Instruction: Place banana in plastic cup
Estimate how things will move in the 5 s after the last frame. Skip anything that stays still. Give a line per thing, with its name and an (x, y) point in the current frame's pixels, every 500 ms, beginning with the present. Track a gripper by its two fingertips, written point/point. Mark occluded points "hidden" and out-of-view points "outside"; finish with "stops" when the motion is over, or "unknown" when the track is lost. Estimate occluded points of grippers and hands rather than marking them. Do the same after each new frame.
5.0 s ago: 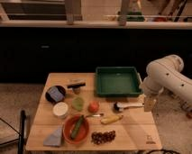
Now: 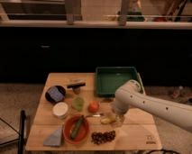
yellow banana: (112, 120) (112, 120) (112, 120) (112, 120) (112, 120) (112, 120) (112, 120) (112, 119) (112, 117) (113, 115) (117, 111)
robot's right gripper: (119, 126)/(113, 107) (119, 127)/(113, 107) (118, 127)/(113, 108) (118, 127)/(113, 108) (118, 126)/(114, 108) (118, 127)/(113, 108) (116, 127)/(112, 111) (115, 122)/(113, 117) (114, 119)/(114, 118) (116, 114)/(115, 113) (121, 111)/(121, 109)

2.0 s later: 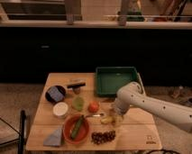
yellow banana: (112, 120) (112, 120) (112, 120) (112, 119) (112, 117) (113, 115) (117, 111) (114, 109) (110, 108) (107, 106) (103, 105)
robot's right gripper: (118, 126)/(114, 108) (118, 127)/(113, 108) (116, 127)/(112, 111) (115, 122)/(113, 117) (114, 119)/(114, 118) (116, 114)/(115, 113) (121, 111)/(121, 109) (125, 107)/(124, 106) (118, 105)/(118, 104) (119, 104)/(118, 102) (112, 101)/(111, 100)

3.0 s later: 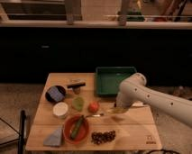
yellow banana: (117, 111) (114, 109) (110, 108) (107, 106) (103, 105) (100, 103) (97, 102) (93, 100) (90, 99) (86, 97) (83, 96)
robot's right gripper: (121, 111)/(121, 109) (125, 107)/(124, 106) (118, 105)/(118, 104) (119, 104)/(118, 102) (112, 101)/(111, 100) (107, 99)/(106, 98) (103, 97)/(103, 96) (97, 96)/(97, 94) (95, 95)/(94, 94) (90, 95)/(89, 94) (86, 96)/(86, 95)

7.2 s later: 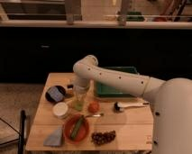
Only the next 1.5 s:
yellow banana: (77, 98) (77, 99) (76, 101) (76, 103)
robot's right gripper: (79, 99)/(78, 98) (79, 99)/(78, 98) (82, 103)/(74, 98) (86, 106)/(70, 95)

